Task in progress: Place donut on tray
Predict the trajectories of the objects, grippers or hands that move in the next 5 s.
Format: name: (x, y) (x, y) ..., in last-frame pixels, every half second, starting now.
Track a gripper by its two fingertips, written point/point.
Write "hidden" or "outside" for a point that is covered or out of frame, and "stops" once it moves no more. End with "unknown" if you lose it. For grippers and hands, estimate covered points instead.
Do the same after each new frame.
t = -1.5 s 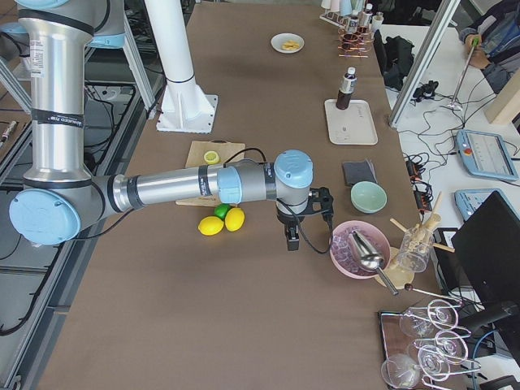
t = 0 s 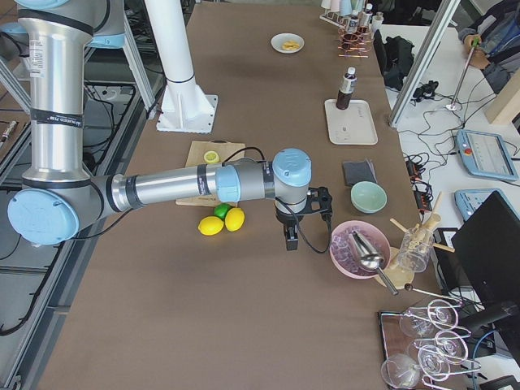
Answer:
robot's left gripper: outside outside outside/(274, 1) (277, 1)/(274, 8) (278, 8)/(273, 15) (276, 13)/(272, 19) (276, 25)/(273, 31) (281, 31)/(280, 36) (284, 34)/(283, 39) (284, 37)/(284, 41) (285, 41)/(285, 41)

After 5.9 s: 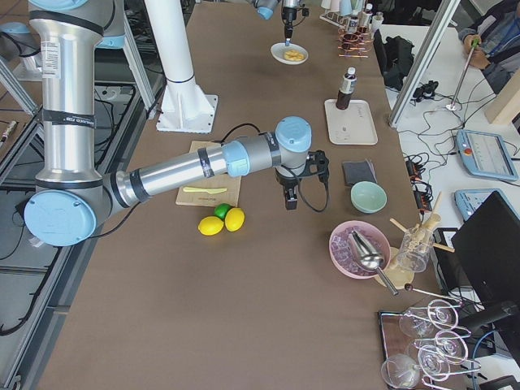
white plate with donut: (289, 53) hidden hidden hidden hidden hidden (283, 99) (283, 95) (288, 94) (311, 102) (334, 110)
robot's left gripper: (284, 49)/(284, 49) (280, 68)/(280, 68) (275, 79)/(275, 79) (271, 84)/(272, 84) (271, 87)/(271, 87) (271, 87)/(271, 87) (272, 86)/(272, 87) (271, 86)/(273, 87) (271, 77)/(276, 79) (274, 68)/(280, 70) (275, 61)/(282, 63)
robot's right gripper: (285, 181)/(289, 206) (287, 145)/(290, 167) (285, 120)/(285, 141) (277, 102)/(275, 122) (272, 103)/(269, 121) (271, 107)/(269, 118) (270, 111)/(270, 113) (271, 108)/(271, 109) (274, 110)/(273, 111) (291, 117)/(290, 118) (323, 124)/(323, 124)

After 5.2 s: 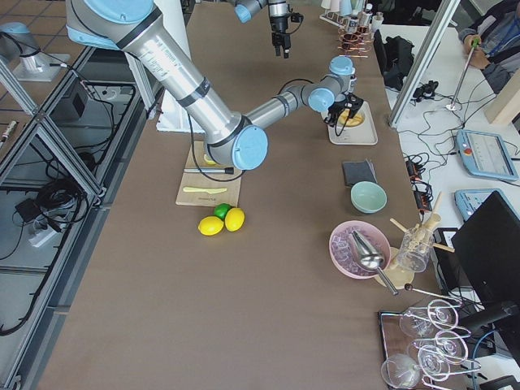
white plate with donut: (344, 114) (356, 118) (356, 120) stops
robot's left gripper: (276, 59)/(283, 61) (279, 55)/(285, 58) (279, 54)/(286, 57) (283, 43)/(288, 47) (288, 28)/(289, 34) (288, 10)/(285, 16) (283, 2)/(278, 8) outside/(276, 2) outside/(275, 2) outside/(274, 0) outside
robot's right gripper: (332, 126)/(331, 126) (341, 128)/(340, 128) (339, 127)/(338, 128) (344, 122)/(337, 129) (341, 129)/(333, 145) (322, 166)/(317, 185) (302, 205)/(301, 230) (288, 239)/(290, 269) (285, 247)/(287, 277) stops

